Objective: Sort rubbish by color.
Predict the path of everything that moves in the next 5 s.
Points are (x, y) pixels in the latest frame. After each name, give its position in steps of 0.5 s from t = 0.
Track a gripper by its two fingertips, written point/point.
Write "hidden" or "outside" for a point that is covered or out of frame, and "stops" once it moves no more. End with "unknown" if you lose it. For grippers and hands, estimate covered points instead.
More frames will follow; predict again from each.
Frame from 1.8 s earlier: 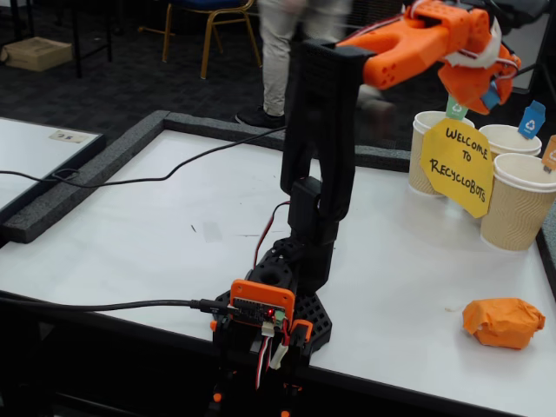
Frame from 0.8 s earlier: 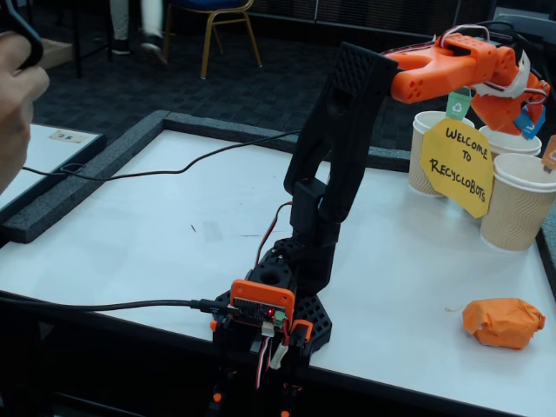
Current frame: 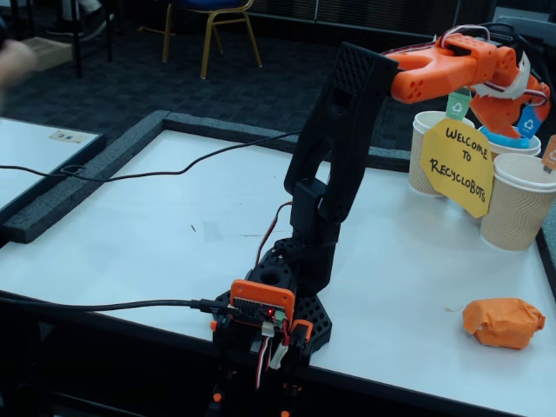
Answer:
gripper: (525, 134)/(534, 128) (520, 98)/(521, 98) (490, 52)/(491, 52) (462, 58)/(463, 58) (451, 54)/(451, 54) (451, 128)/(451, 128) (480, 183)/(480, 183) (506, 252)/(506, 252) (485, 301)/(487, 301) (463, 325)/(510, 335) (483, 325)/(525, 332)

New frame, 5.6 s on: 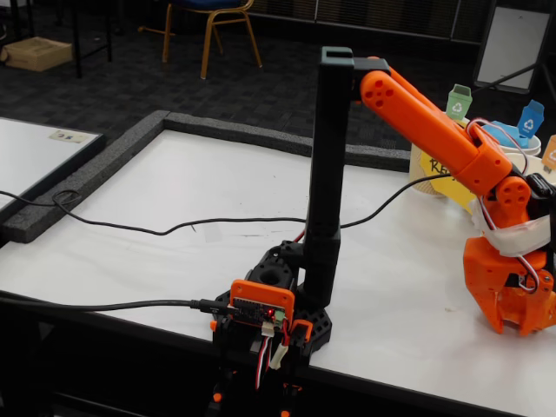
orange crumpled paper: (526, 308) (524, 302) (522, 296) (520, 292) (520, 295) (520, 299) (521, 303) (528, 312) (535, 321) (538, 327) (537, 327)
gripper: (501, 332)/(505, 332) (490, 323)/(490, 323) (487, 306)/(494, 307) (488, 283)/(508, 285) (505, 240)/(535, 239) (506, 278)/(546, 281) (487, 300)/(518, 304) (508, 291)/(539, 293) (515, 300)/(552, 307) (522, 306)/(554, 314) (515, 315)/(543, 322)

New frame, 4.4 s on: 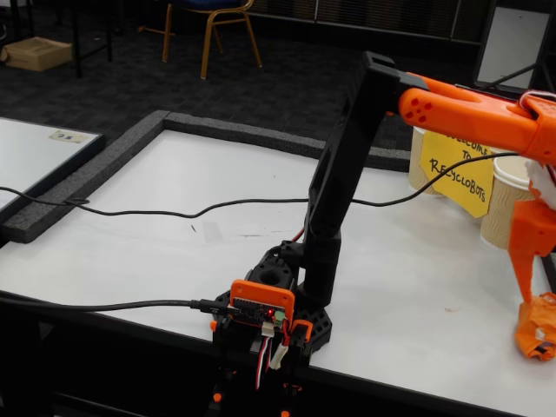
orange crumpled paper: (539, 327) (537, 327) (527, 324) hidden (551, 129) (550, 140) (549, 151) (545, 141) (539, 157) (521, 189) (521, 189)
gripper: (530, 303)/outside (508, 315)/(543, 324) (518, 313)/(522, 314) outside (541, 144)/(545, 142) (535, 133)/(539, 131) (540, 158)/(543, 156) (537, 131)/(539, 129) (530, 146)/(547, 136) (515, 160)/(540, 149) (510, 110)/(510, 110)

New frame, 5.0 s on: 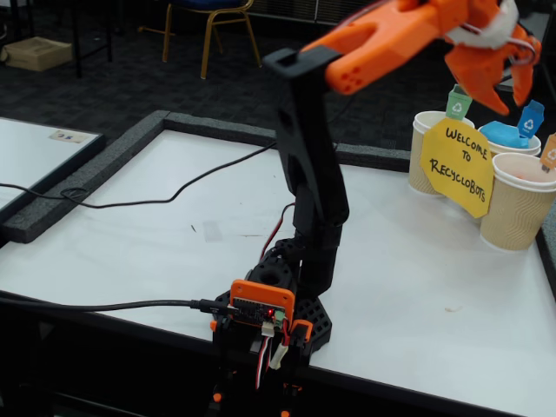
gripper: (510, 110)/(510, 110) (472, 83)/(472, 83) (444, 64)/(444, 63) (427, 71)/(427, 71) (364, 75)/(364, 75) (285, 83)/(285, 83) (270, 90)/(270, 90) (364, 115)/(364, 115) (424, 138)/(424, 138) (463, 161)/(463, 161) (492, 187)/(493, 187)

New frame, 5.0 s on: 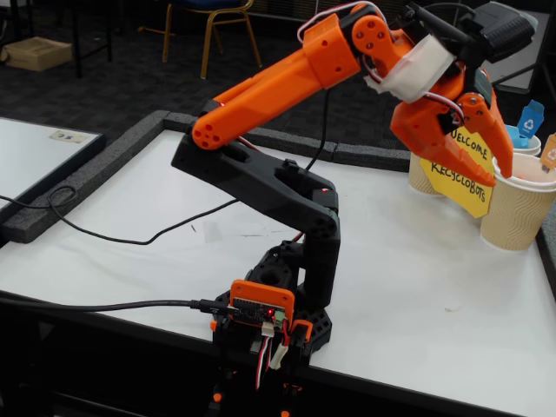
gripper: (492, 187)/(493, 187) (467, 178)/(467, 178) (429, 149)/(429, 149) (384, 133)/(384, 133) (386, 94)/(386, 93) (391, 86)/(391, 86) (337, 156)/(337, 156) (307, 212)/(307, 212) (307, 204)/(307, 204) (312, 203)/(313, 202) (316, 210)/(316, 209)

